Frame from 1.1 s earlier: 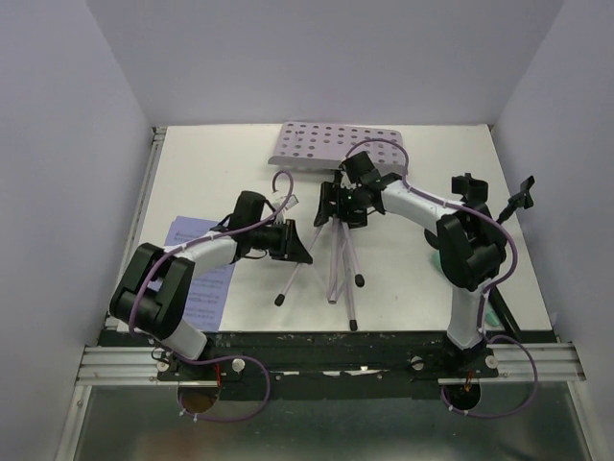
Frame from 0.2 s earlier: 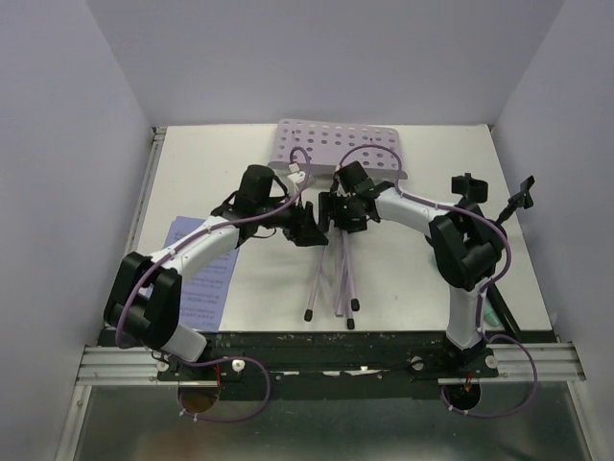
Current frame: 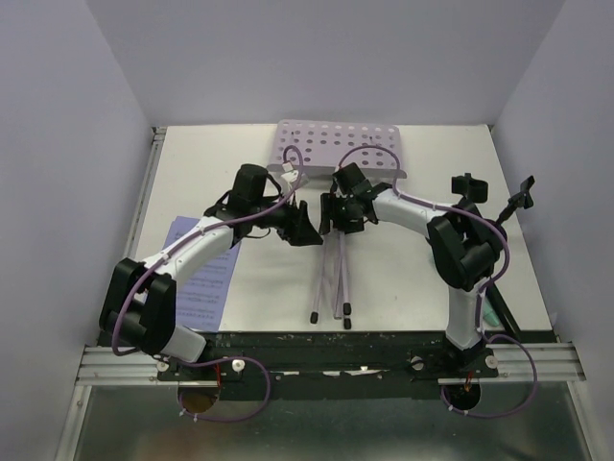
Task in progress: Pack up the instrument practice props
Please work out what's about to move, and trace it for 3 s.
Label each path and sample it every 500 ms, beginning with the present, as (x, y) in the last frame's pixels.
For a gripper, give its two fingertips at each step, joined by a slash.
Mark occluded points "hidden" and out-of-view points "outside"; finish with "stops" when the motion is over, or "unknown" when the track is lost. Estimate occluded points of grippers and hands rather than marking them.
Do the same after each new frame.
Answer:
robot's left gripper: (315, 231)/(323, 241) (295, 223)/(307, 230) (289, 227)/(306, 231) (312, 219)/(330, 223) (323, 237)/(343, 239) (331, 238)/(344, 238) (321, 230)/(342, 235)
robot's right gripper: (320, 233)/(341, 233) (322, 234)/(341, 233) (316, 233)/(343, 232) (341, 188)/(368, 188) (371, 186)/(398, 189) (373, 194)/(399, 198) (373, 196)/(398, 192)

